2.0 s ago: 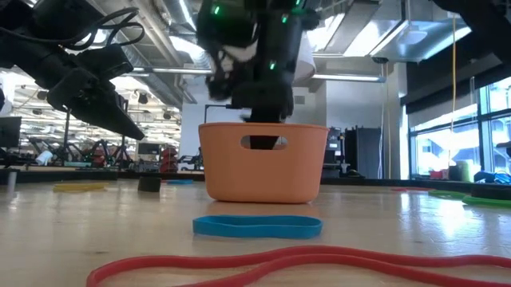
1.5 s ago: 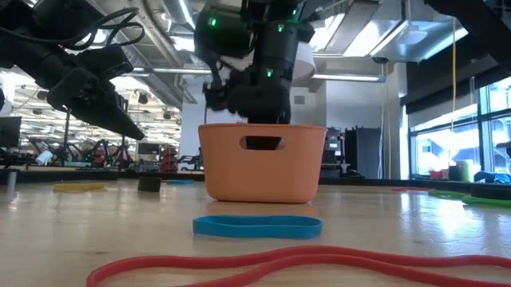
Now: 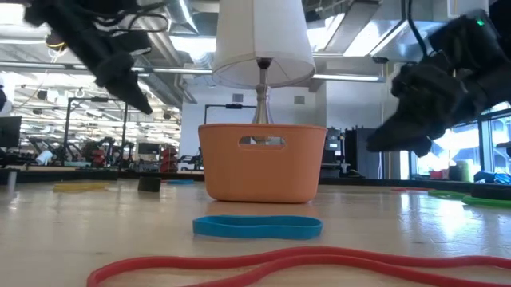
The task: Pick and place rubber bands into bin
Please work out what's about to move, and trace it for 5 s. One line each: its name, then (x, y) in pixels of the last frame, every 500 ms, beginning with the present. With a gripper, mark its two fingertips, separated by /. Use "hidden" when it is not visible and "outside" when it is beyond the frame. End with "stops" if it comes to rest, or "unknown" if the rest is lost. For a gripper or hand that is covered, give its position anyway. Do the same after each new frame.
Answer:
wide black rubber band: (124, 175) (124, 175) (124, 175) (124, 175) (124, 175) (123, 175) (125, 167) (133, 147) (170, 123) (240, 122) (272, 147)
robot's left gripper: (151, 114)/(152, 114) (125, 138)/(134, 139) (119, 163)/(133, 166) (117, 170)/(133, 172) (113, 174)/(126, 178) (113, 177)/(120, 179) (113, 177)/(113, 177) (127, 154)/(128, 155) (173, 108)/(173, 108) (255, 110)/(255, 110) (273, 167)/(273, 167)

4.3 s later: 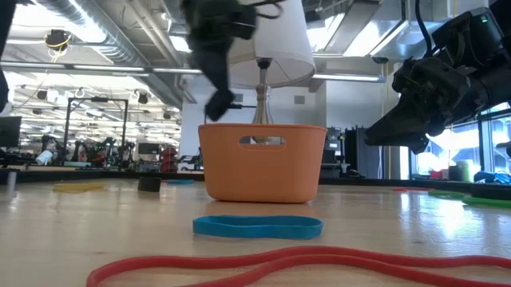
wide black rubber band: (219, 104) (272, 147) hidden hidden hidden hidden hidden hidden hidden hidden hidden
green rubber band: (449, 194) (449, 194) (449, 194) (449, 194) (449, 194) (449, 194) (449, 194) (449, 194) (448, 194) (438, 189) (363, 114)
robot's left gripper: (226, 95)/(226, 95) (278, 146)/(278, 146) (276, 170)/(277, 170) (277, 160)/(281, 160) (237, 113)/(238, 113) (161, 130)/(161, 130) (142, 148)/(142, 148) (138, 128)/(138, 128) (139, 104)/(139, 104) (141, 85)/(141, 85) (136, 95)/(136, 95)
robot's right gripper: (364, 134)/(364, 142) (364, 134)/(364, 142) (364, 134)/(364, 142) (365, 135)/(364, 142) (366, 138)/(365, 145) (361, 126)/(360, 134) (348, 115)/(352, 121) (413, 160)/(422, 160) (439, 201)/(449, 199) (427, 186)/(427, 186) (354, 109)/(354, 109)

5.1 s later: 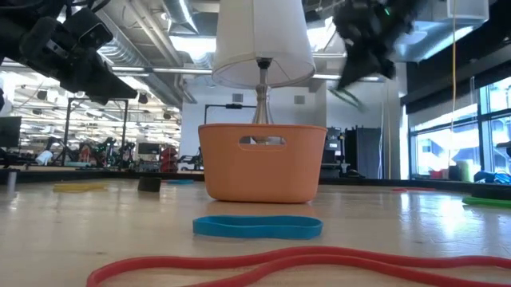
green rubber band: (346, 97) (271, 120) hidden hidden hidden hidden hidden hidden hidden hidden hidden
yellow rubber band: (81, 187) (81, 187) (81, 187) (81, 187) (81, 187) (81, 187) (81, 187) (81, 187) (81, 187) (97, 173) (166, 119)
robot's left gripper: (136, 95)/(136, 95) (132, 93)/(132, 93) (132, 93)/(132, 93) (132, 93)/(132, 93) (133, 93)/(133, 93) (139, 101)/(139, 100) (119, 135)/(117, 135) (100, 172)/(97, 175) (91, 189)/(88, 193) (97, 175)/(97, 175) (168, 100)/(168, 100)
robot's right gripper: (335, 91)/(335, 91) (263, 109)/(263, 109) (256, 172)/(256, 172) (256, 157)/(261, 159) (277, 95)/(280, 99) (361, 120)/(361, 128) (390, 154)/(387, 161) (386, 146)/(383, 154) (385, 144)/(382, 152) stops

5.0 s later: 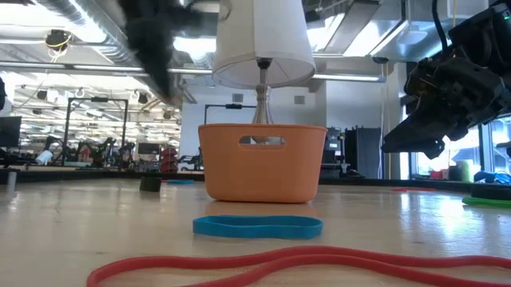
yellow rubber band: (166, 119) (226, 137) (263, 147) hidden hidden hidden hidden hidden hidden hidden hidden
robot's left gripper: (168, 100)/(168, 100) (262, 99)/(262, 99) (275, 173)/(276, 173) (270, 159)/(272, 160) (251, 101)/(252, 101) (183, 122)/(183, 122) (160, 101)/(160, 101) (159, 102)/(159, 102) (160, 101)/(160, 101) stops
robot's right gripper: (383, 141)/(381, 149) (380, 135)/(378, 143) (380, 135)/(378, 143) (381, 135)/(378, 144) (381, 136)/(378, 144) (385, 147)/(383, 155) (423, 152)/(423, 152) outside outside outside outside

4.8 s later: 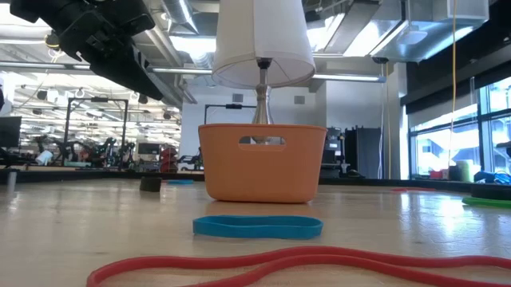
teal rubber band: hidden hidden (428, 54) (359, 65) (267, 81) hidden hidden hidden hidden hidden hidden
robot's left gripper: (162, 99)/(162, 99) (162, 99)/(162, 99) (167, 94)/(167, 94) (167, 94)/(166, 94) (167, 94)/(166, 94) (167, 94)/(166, 94) (167, 94)/(166, 94) (166, 94)/(166, 94) (173, 86)/(173, 86) (187, 103)/(192, 100) (177, 139)/(189, 138)
robot's right gripper: outside outside (490, 83)/(490, 83) (325, 28)/(325, 28) (253, 95)/(253, 95) (255, 183)/(255, 183) (260, 173)/(263, 173) (265, 119)/(268, 123) (331, 97)/(331, 104) (368, 117)/(365, 127) (365, 110)/(361, 119)

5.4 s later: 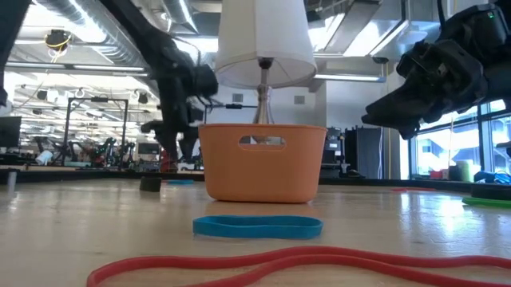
thin red rubber band: (160, 181) (160, 181) (158, 178) (150, 161) (151, 122) (216, 93) (289, 91) (278, 130) hidden hidden hidden
robot's left gripper: (178, 161)/(189, 163) (161, 182)/(172, 185) (159, 188)/(159, 189) (148, 153)/(148, 153) (152, 107)/(152, 107) (229, 57)/(229, 57) (283, 81)/(283, 81) (268, 159)/(268, 159) (266, 167)/(266, 167) (254, 168)/(254, 168) (246, 129)/(246, 129)

